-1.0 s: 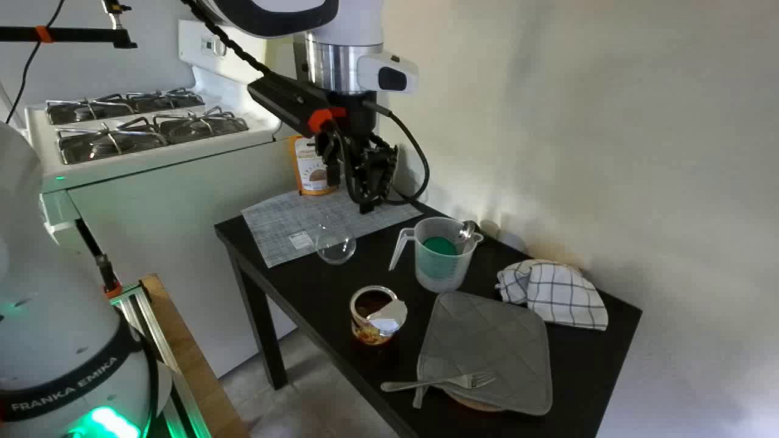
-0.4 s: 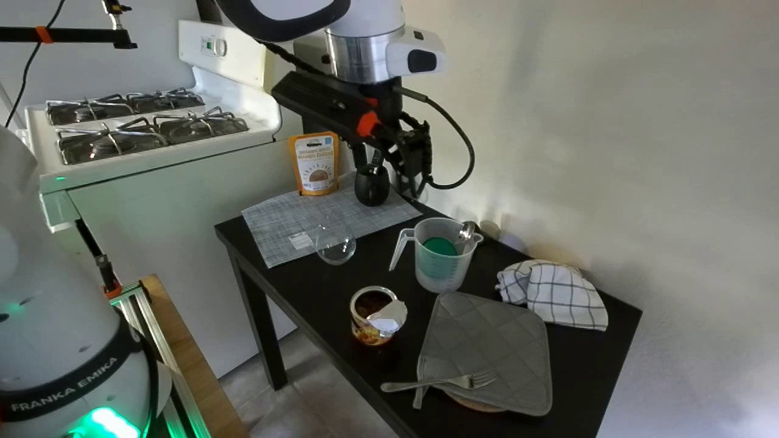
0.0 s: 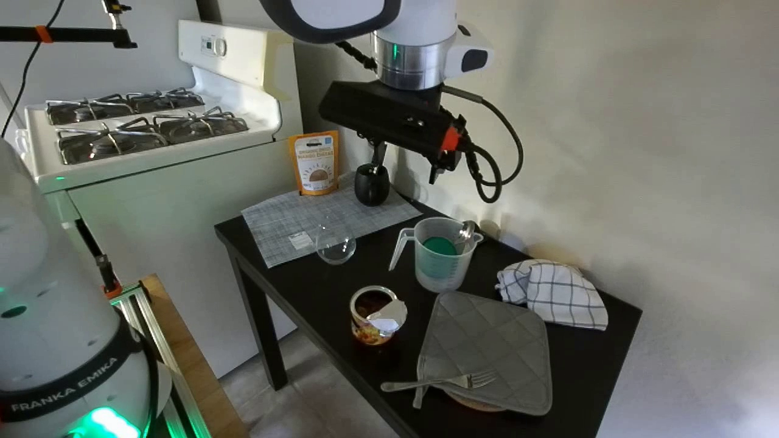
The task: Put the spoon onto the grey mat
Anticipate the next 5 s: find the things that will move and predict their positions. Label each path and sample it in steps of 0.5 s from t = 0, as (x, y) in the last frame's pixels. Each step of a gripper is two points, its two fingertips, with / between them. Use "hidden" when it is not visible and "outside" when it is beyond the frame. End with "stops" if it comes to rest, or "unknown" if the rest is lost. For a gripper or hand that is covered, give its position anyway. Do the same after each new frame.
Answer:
metal spoon: (458, 247) (458, 247) (458, 247) (458, 247) (458, 247) (458, 247) (458, 247) (458, 247) (457, 246) (452, 237) (467, 207)
gripper: (431, 180)/(382, 162) (494, 213)/(437, 198) (534, 226)/(476, 212) (515, 196)/(465, 183) (487, 205)/(442, 194) (480, 215)/(443, 207) (476, 220)/(445, 214) (481, 223)/(457, 218) (477, 230)/(465, 228) (475, 219)/(472, 219) (495, 179)/(492, 179)

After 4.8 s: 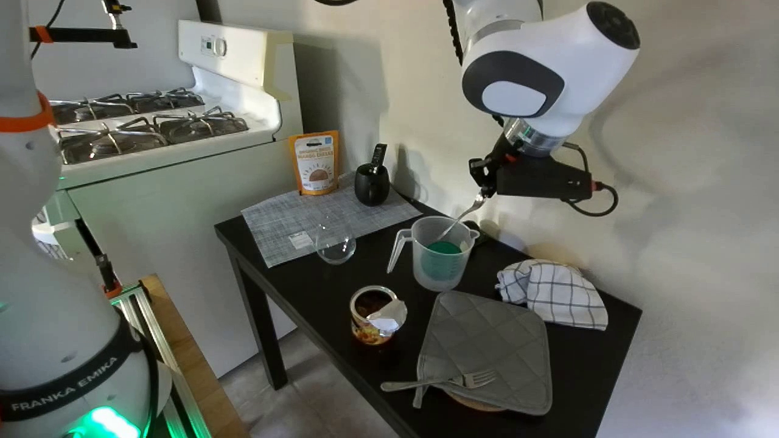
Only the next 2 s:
metal spoon: (460, 219) (478, 193) (484, 229) (480, 269) (476, 310)
gripper: (487, 196)/(484, 196) (506, 160)/(504, 160) (519, 197)/(516, 197) (517, 251)/(514, 251) (520, 295)/(517, 294)

